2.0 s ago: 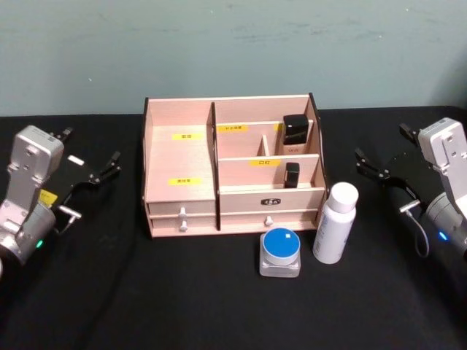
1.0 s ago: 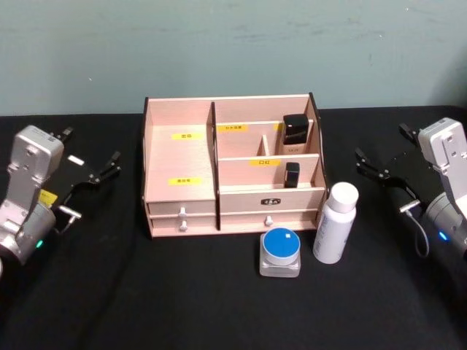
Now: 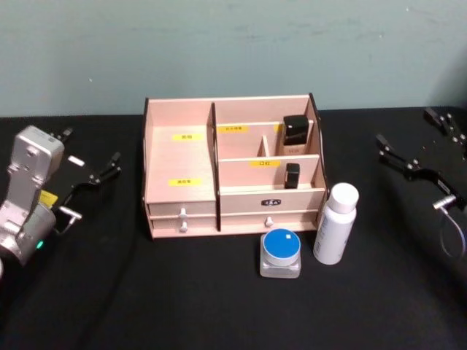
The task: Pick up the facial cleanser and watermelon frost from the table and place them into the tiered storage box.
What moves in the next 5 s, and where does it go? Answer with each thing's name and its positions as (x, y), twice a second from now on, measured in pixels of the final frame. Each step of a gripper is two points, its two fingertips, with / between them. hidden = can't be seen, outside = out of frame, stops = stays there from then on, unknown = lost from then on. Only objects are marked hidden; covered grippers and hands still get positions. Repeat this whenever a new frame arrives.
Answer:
robot's right gripper: (382, 139)/(428, 113) (379, 165)/(425, 135) (361, 207)/(403, 174) (353, 227)/(393, 196) (347, 236)/(385, 209) (337, 237)/(374, 210) (325, 228)/(361, 202) (318, 222)/(353, 196) (313, 225)/(348, 199) (314, 223)/(346, 200) (320, 218)/(341, 203)

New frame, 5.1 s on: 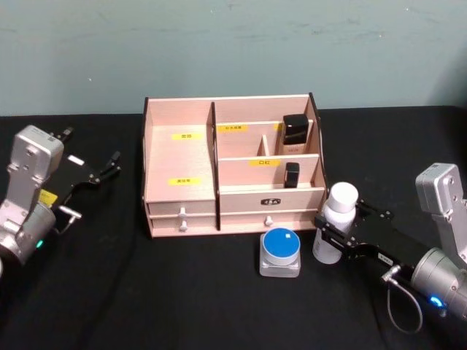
white bottle: (335, 223) (334, 214) (327, 196) (295, 149) (271, 129) (260, 120) (254, 116) (250, 114) (252, 122) (250, 128) (247, 133)
robot's right gripper: (320, 218)/(341, 203) (320, 216)/(341, 201) (314, 195)/(335, 178) (278, 144)/(301, 125) (251, 124)/(273, 106) (242, 112)/(264, 96) (237, 109)/(258, 94) (235, 109)/(256, 94) (236, 118)/(257, 103) (234, 124)/(254, 110) (231, 126)/(258, 107)

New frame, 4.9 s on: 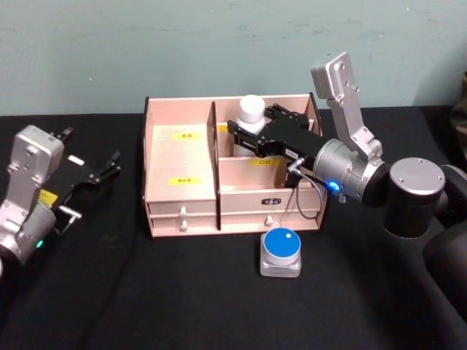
robot's right gripper: (233, 125)/(257, 108) (229, 129)/(262, 105) (242, 120)/(277, 90) (268, 169)/(304, 133) (291, 237)/(326, 202) (296, 273)/(331, 240) (283, 270)/(316, 238) (272, 267)/(304, 235) (269, 264)/(301, 232) (265, 264)/(297, 232) (265, 265)/(297, 233)

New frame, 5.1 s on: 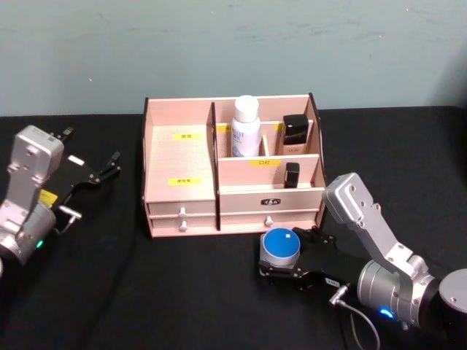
clear jar with blue lid: (280, 253) (278, 254) (276, 255) (258, 232) (239, 208) (221, 186) (201, 171) (189, 161) (185, 154) (183, 150) (181, 155)
robot's right gripper: (265, 265)/(297, 233) (269, 260)/(292, 237) (269, 260)/(292, 237) (265, 253)/(287, 229) (241, 222)/(262, 194) (214, 191)/(236, 163) (195, 176)/(217, 149) (179, 167)/(200, 141) (177, 156)/(198, 132) (176, 153)/(197, 130) (174, 158)/(195, 136)

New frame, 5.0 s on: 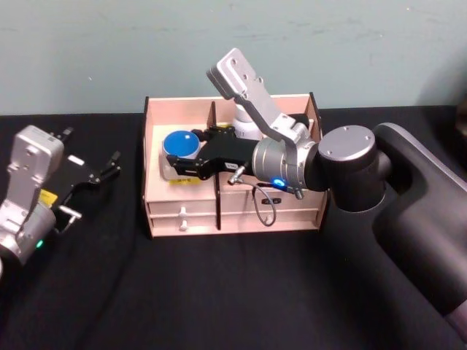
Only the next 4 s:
robot's right gripper: (174, 158)/(195, 136) (172, 160)/(198, 133) (173, 155)/(204, 123) (191, 114)/(228, 77) (268, 95)/(316, 65) (326, 120)/(375, 98) (334, 148)/(380, 128) stops

